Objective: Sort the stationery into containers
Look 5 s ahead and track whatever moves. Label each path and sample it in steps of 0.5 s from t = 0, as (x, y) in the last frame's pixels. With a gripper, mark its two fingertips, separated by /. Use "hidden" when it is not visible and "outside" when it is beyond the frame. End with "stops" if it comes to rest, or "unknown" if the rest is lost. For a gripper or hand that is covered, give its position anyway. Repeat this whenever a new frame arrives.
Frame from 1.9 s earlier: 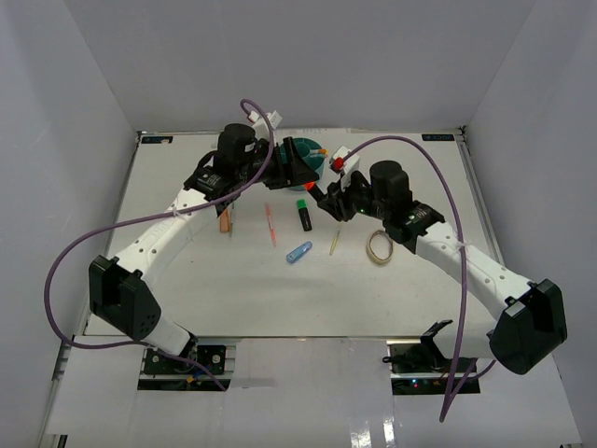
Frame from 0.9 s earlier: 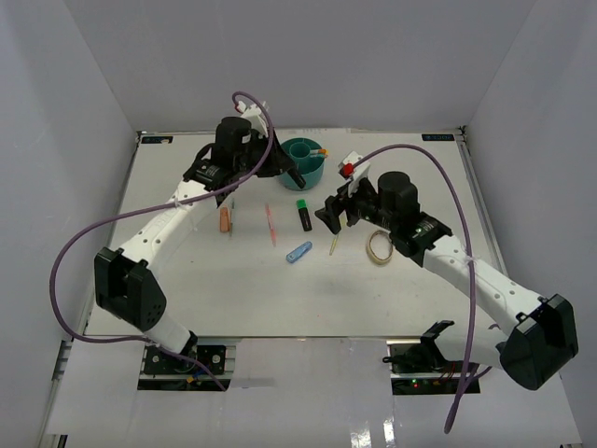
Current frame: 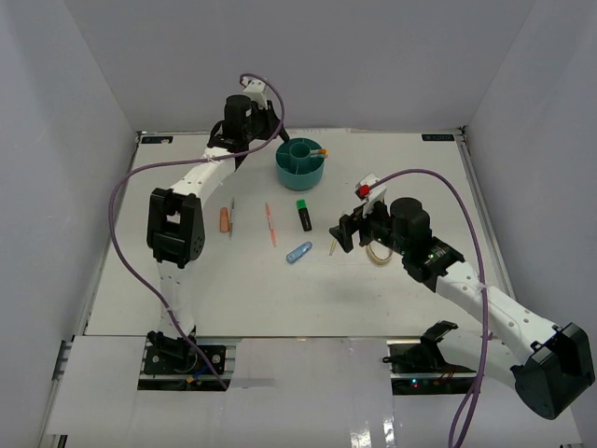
black highlighter with orange cap: (280, 131) (283, 144) (284, 151) stops
black highlighter with green cap: (304, 215) (304, 215) (304, 215) (304, 215) hidden hidden (297, 203) (294, 205) (294, 203) (292, 190) (289, 166)
robot's left gripper: (278, 123)/(281, 123) (281, 135)/(288, 136) (269, 131)/(292, 133) (229, 168)/(257, 167) (225, 211)/(252, 210) (230, 212)/(256, 211) (253, 200)/(275, 197) (276, 191)/(292, 188) (291, 193)/(294, 193) (280, 165)/(284, 164) (268, 118)/(272, 117)
robot's right gripper: (330, 229)/(352, 210) (330, 233)/(352, 214) (326, 233)/(349, 216) (303, 225)/(328, 212) (293, 223)/(315, 213) (303, 223)/(308, 221) (305, 221)/(311, 217) (296, 216)/(302, 211) (297, 217)/(302, 211) (302, 220)/(326, 201) (322, 226)/(348, 208)

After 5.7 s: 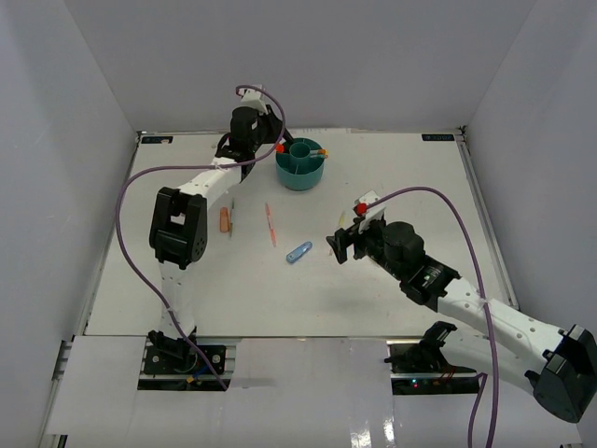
black highlighter with green cap: (285, 133) hidden hidden (288, 147) stops
thin green pen: (231, 217) (231, 217) (231, 217) (231, 217) (231, 217) (231, 217) (231, 217) (232, 217) (237, 217) (257, 173) (281, 138)
robot's left gripper: (279, 123)/(283, 123) (275, 125)/(289, 125) (253, 140)/(279, 138) (204, 201)/(229, 192) (222, 209)/(240, 203) (230, 208)/(245, 203) (230, 201)/(242, 198) (232, 199)/(238, 198) (236, 199)/(236, 199) (253, 151)/(254, 151) (285, 102)/(285, 102)
robot's right gripper: (327, 237)/(352, 220) (329, 240)/(354, 223) (334, 238)/(361, 222) (334, 240)/(361, 224) (335, 246)/(361, 231) (336, 248)/(361, 233) (335, 248)/(361, 233) (335, 248)/(361, 234) (335, 248)/(361, 233) (338, 246)/(364, 232) (340, 248)/(366, 233)

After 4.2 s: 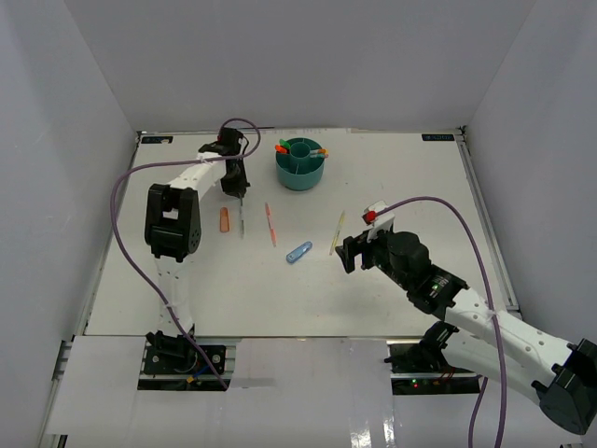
thin green pen: (242, 214) (267, 143) (292, 134) (298, 136) (298, 144) (294, 148) stops
thin orange-pink pen: (271, 225) (271, 225) (271, 225) (271, 225) (271, 225) (271, 225) (271, 225) (271, 225) (271, 225) (270, 225) (271, 212)
robot's left gripper: (241, 196)/(242, 195) (265, 111)/(266, 111) (290, 102)/(290, 103) (297, 107)/(297, 107) (298, 118)/(302, 119) (287, 126)/(305, 131) (247, 133)/(275, 131) (249, 198)/(272, 192) (261, 210)/(275, 206) (265, 209)/(267, 208) (266, 203)/(267, 203)
robot's right gripper: (336, 247)/(362, 232) (339, 246)/(365, 231) (340, 249)/(367, 234) (340, 250)/(366, 235) (343, 251)/(369, 236) (345, 252)/(371, 238) stops

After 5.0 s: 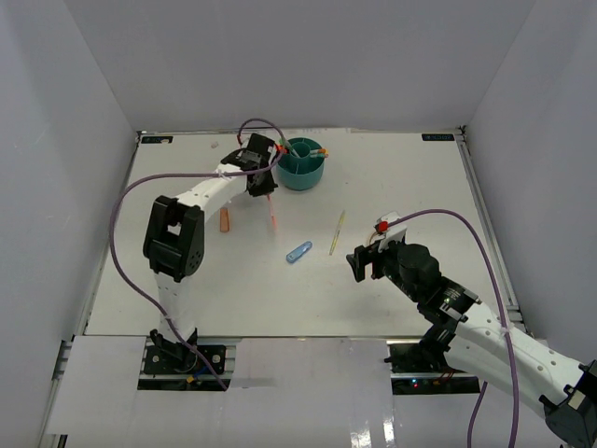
thin orange-pink pen: (271, 210) (280, 132) (295, 129) (299, 137) (302, 144) stops
thin yellow pen: (337, 233) (337, 233) (337, 233) (337, 233) (337, 233) (337, 233) (337, 233) (337, 233) (342, 232) (333, 190) (315, 146)
robot's left gripper: (267, 192)/(268, 192) (275, 107)/(276, 107) (295, 108)/(296, 108) (297, 116)/(300, 117) (286, 124)/(303, 128) (234, 125)/(266, 127) (212, 218)/(241, 214) stops
robot's right gripper: (347, 255)/(374, 242) (347, 255)/(374, 242) (347, 256)/(374, 243) (347, 258)/(374, 245) (347, 256)/(374, 244) (333, 220)/(364, 217) (333, 211)/(357, 213) (336, 221)/(349, 222) (343, 220)/(345, 220) (332, 178)/(333, 178) (311, 117)/(312, 116)

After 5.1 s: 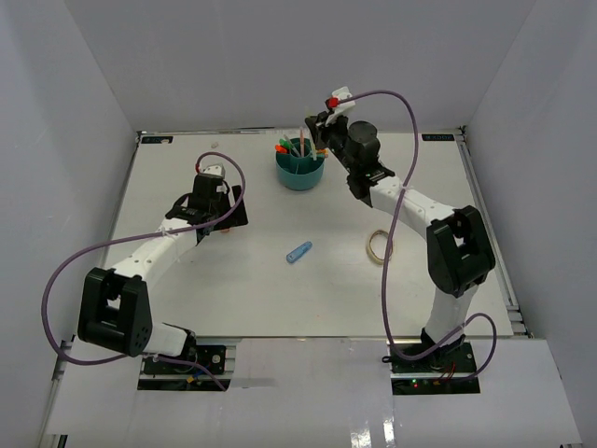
thin yellow pen: (312, 138) (298, 123) (298, 133) (300, 144) stops
beige masking tape roll: (380, 246) (380, 246) (380, 246) (380, 246) (380, 246) (380, 246) (380, 246) (378, 245) (373, 237) (348, 172) (319, 153)
robot's right gripper: (308, 117)/(310, 117) (294, 105)/(295, 105) (293, 118)/(294, 117) (295, 138)/(310, 130) (340, 124)/(371, 120) (375, 214)/(399, 214) (383, 234)/(400, 235) (386, 238)/(395, 238) (385, 231)/(386, 231) (359, 157)/(359, 156) (328, 140)/(329, 140)

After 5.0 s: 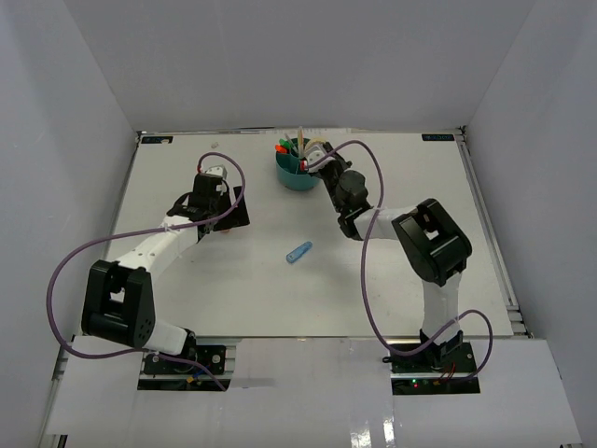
beige masking tape roll: (316, 151) (313, 148) (310, 151) (310, 151) (310, 152) (311, 157) (311, 164) stops
robot's right gripper: (327, 142)/(327, 142) (323, 139)/(323, 139) (317, 142)/(318, 142) (317, 143)/(318, 142) (315, 145)/(318, 143) (311, 148)/(322, 141) (317, 159)/(334, 148) (321, 160)/(342, 147) (326, 165)/(349, 151) (342, 171)/(375, 159) (356, 222)/(386, 213)

